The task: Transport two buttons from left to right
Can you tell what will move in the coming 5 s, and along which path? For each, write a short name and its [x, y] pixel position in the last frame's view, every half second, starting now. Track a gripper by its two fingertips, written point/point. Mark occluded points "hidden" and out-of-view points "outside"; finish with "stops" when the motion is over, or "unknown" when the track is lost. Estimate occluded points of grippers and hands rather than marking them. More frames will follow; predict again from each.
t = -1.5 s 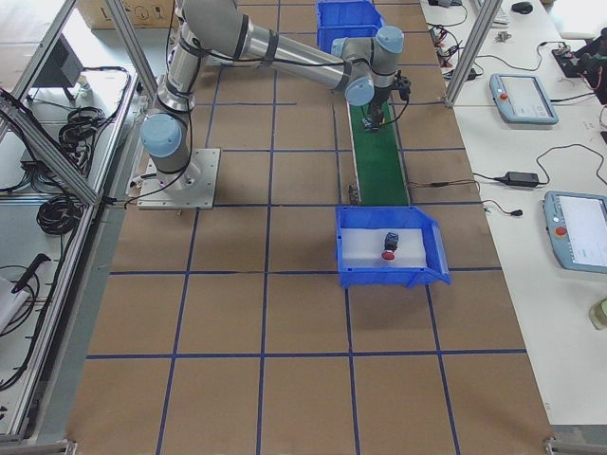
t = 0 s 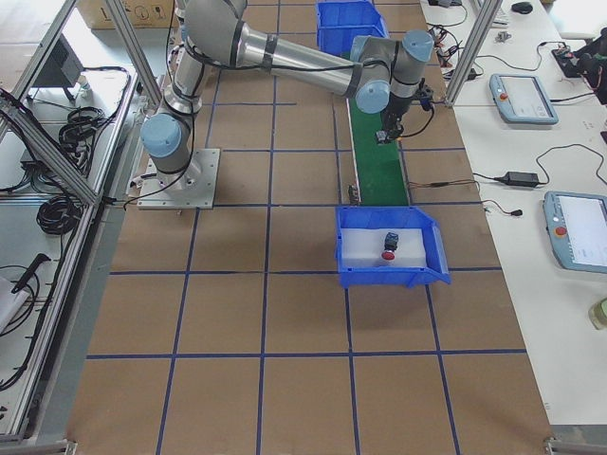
black button with yellow cap: [386, 137] [385, 177] [387, 208] [393, 225] [399, 242] [405, 242] [406, 249] [408, 258] [410, 265] stops
robot's right gripper: [384, 132]/[387, 141] [391, 174]/[394, 185] [380, 204]/[382, 216] [378, 223]/[381, 236] [397, 236]/[400, 249] [405, 230]/[409, 243] [408, 233]/[412, 246] [409, 222]/[417, 248] [407, 182]/[418, 207] [387, 130]/[399, 153] [355, 105]/[365, 128]

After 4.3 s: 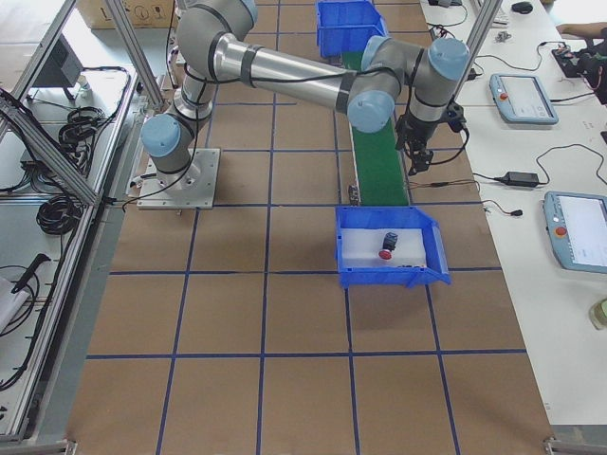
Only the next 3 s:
robot's right gripper: [400, 151]/[412, 175] [367, 115]/[378, 138] [350, 89]/[359, 111] [344, 65]/[351, 86] [341, 64]/[348, 84] stops

